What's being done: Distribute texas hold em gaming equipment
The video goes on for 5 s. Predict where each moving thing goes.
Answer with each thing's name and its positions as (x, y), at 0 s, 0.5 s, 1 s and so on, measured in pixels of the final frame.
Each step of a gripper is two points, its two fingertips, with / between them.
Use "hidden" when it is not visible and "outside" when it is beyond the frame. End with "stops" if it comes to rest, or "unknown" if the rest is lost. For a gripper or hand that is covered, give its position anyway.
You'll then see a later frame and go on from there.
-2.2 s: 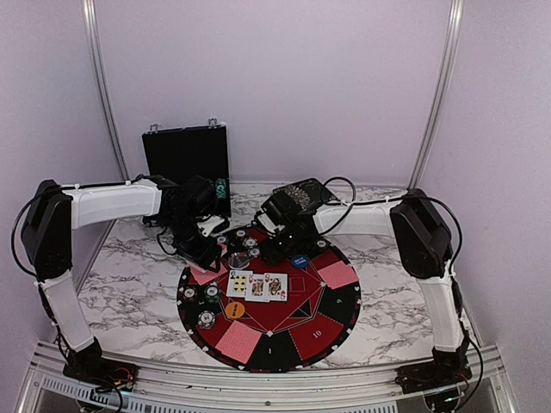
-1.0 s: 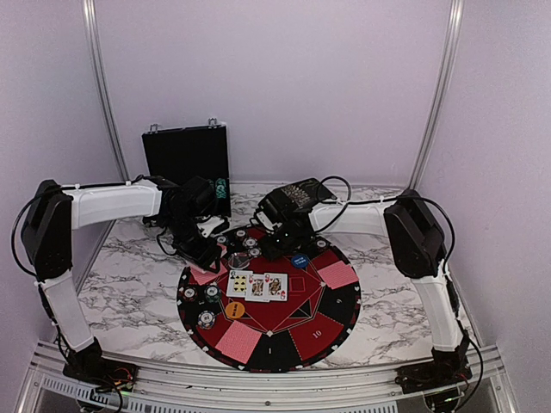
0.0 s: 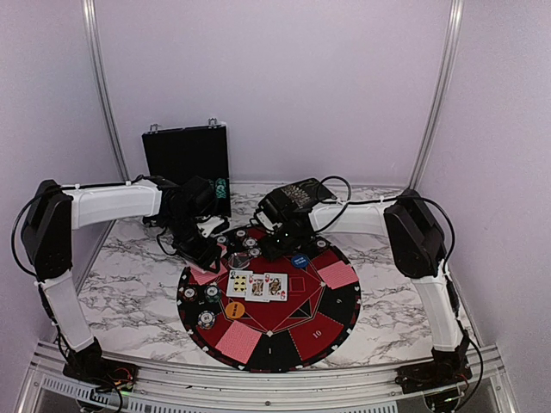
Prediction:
red-backed card deck: (208, 259) (208, 259) (208, 259) (208, 259) (211, 260) (222, 261) (236, 260) (243, 260) (247, 261) stops
red-backed playing card: (208, 257) (208, 257) (208, 257) (208, 257) (211, 259) (222, 259) (236, 258) (243, 258) (247, 259) stops
robot's left gripper: (201, 262)/(217, 271) (201, 262)/(217, 271) (201, 262)/(217, 271) (201, 262)/(217, 271) (202, 264)/(219, 272) (216, 265)/(232, 275) (229, 266)/(245, 277) (235, 265)/(251, 277) (239, 267)/(255, 279) stops
robot's right gripper: (265, 254)/(281, 245) (265, 254)/(281, 245) (265, 254)/(282, 245) (264, 246)/(281, 237) (269, 233)/(287, 227) (278, 240)/(290, 245) (279, 244)/(286, 253) (277, 240)/(283, 250) (266, 246)/(272, 256) (256, 250)/(261, 261) (256, 252)/(263, 261)

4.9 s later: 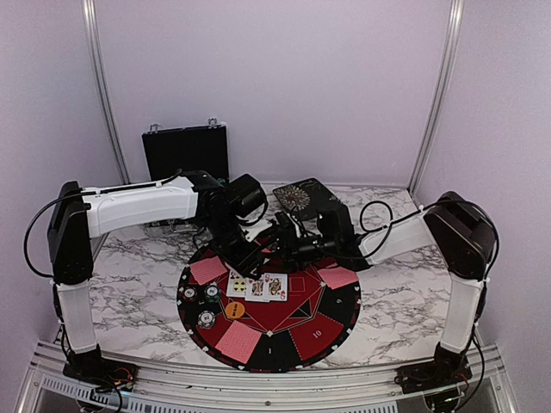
red-backed card deck: (251, 261) (251, 261) (250, 260) (250, 260) (249, 260) (248, 261) (246, 261) (244, 262) (241, 262) (237, 263) (235, 263)
red-backed playing card: (251, 259) (251, 257) (254, 255) (257, 252) (258, 251) (261, 250) (264, 248) (268, 252) (277, 265) (286, 278) (288, 287)
red-backed playing card: hidden hidden hidden (250, 259) (249, 259) (248, 260) (246, 260) (244, 261) (241, 261) (237, 261) (235, 262)
robot's left gripper: (242, 266)/(258, 278) (241, 266)/(257, 278) (241, 265)/(257, 278) (241, 265)/(257, 278) (240, 265)/(256, 277) (240, 264)/(256, 277) (239, 265)/(255, 278) (234, 270)/(251, 283) (228, 271)/(245, 284) stops
robot's right gripper: (256, 253)/(262, 262) (261, 249)/(267, 257) (263, 243)/(269, 251) (268, 243)/(272, 249) (269, 245)/(271, 249) (269, 249)/(269, 251) (273, 248)/(273, 248) (287, 244)/(287, 244) (306, 252)/(306, 252) (306, 269)/(306, 269) (298, 280)/(298, 280)

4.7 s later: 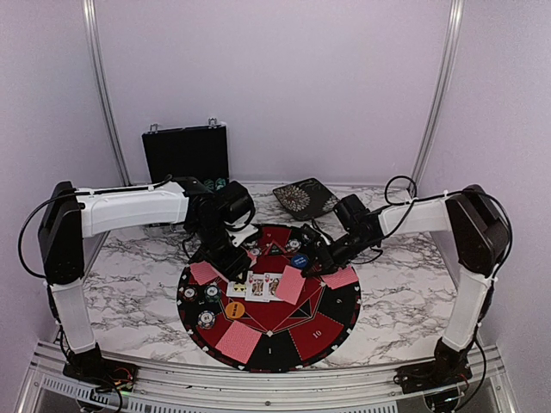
red-backed card deck: (236, 263) (235, 263) (235, 263) (235, 263) (240, 263) (245, 262) (249, 262) stops
red-backed playing card: (236, 262) (235, 262) (235, 262) (235, 262) (240, 261) (245, 260) (249, 260) (251, 260) (253, 258) (254, 255) (257, 254)
robot's left gripper: (227, 269)/(243, 281) (226, 268)/(242, 281) (226, 269)/(243, 281) (227, 269)/(243, 281) (232, 266)/(248, 279) (238, 265)/(254, 277) stops
robot's right gripper: (302, 275)/(302, 275) (298, 277)/(301, 277) (297, 268)/(305, 267) (287, 252)/(297, 259) (274, 244)/(282, 254) (263, 248)/(270, 260) (260, 250)/(267, 262) (257, 256)/(263, 266) (262, 251)/(267, 258) (266, 248)/(269, 254) (270, 246)/(271, 248)

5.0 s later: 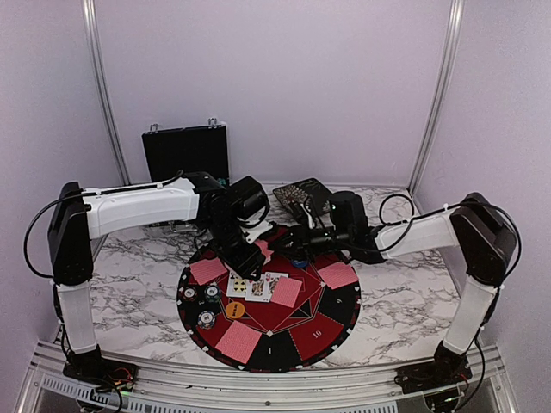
red-backed card deck: (251, 262) (252, 263) (250, 264) (248, 267) (248, 268) (248, 268) (248, 268) (248, 270) (254, 278) (272, 312) (289, 332)
red-backed playing card: (257, 254) (263, 253) (284, 256) (297, 277) (298, 288) (300, 292) (302, 292) (300, 294) (300, 295) (300, 295) hidden
robot's left gripper: (241, 266)/(257, 279) (242, 268)/(258, 281) (241, 270)/(257, 283) (238, 273)/(254, 286) (238, 273)/(254, 286) (238, 273)/(254, 286) (238, 273)/(254, 286) (239, 273)/(255, 287) (240, 278)/(256, 291) (261, 303)/(276, 320) (279, 326)/(294, 345)
robot's right gripper: (269, 246)/(271, 248) (279, 248)/(279, 248) (302, 249)/(302, 249) (312, 266)/(312, 266) (314, 278)/(314, 278) (311, 281)/(312, 281) (310, 279)/(315, 283) (306, 280)/(315, 282) (310, 270)/(324, 271) (339, 223)/(357, 230) (349, 215)/(366, 223)

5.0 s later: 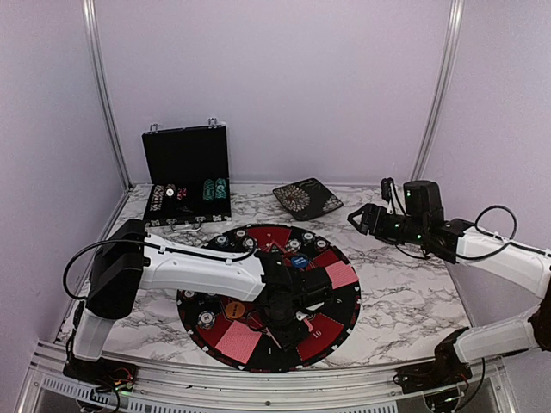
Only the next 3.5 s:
robot's left gripper: (279, 327)/(294, 345) (280, 326)/(295, 345) (280, 324)/(300, 349) (280, 306)/(305, 334) (231, 226)/(265, 238) (154, 199)/(186, 195) (142, 198)/(172, 191) (143, 194)/(174, 188)
robot's right gripper: (349, 217)/(366, 225) (349, 217)/(366, 225) (349, 217)/(366, 225) (349, 213)/(372, 222) (359, 204)/(387, 213) (368, 185)/(398, 194) (369, 179)/(401, 188) (371, 181)/(403, 189)

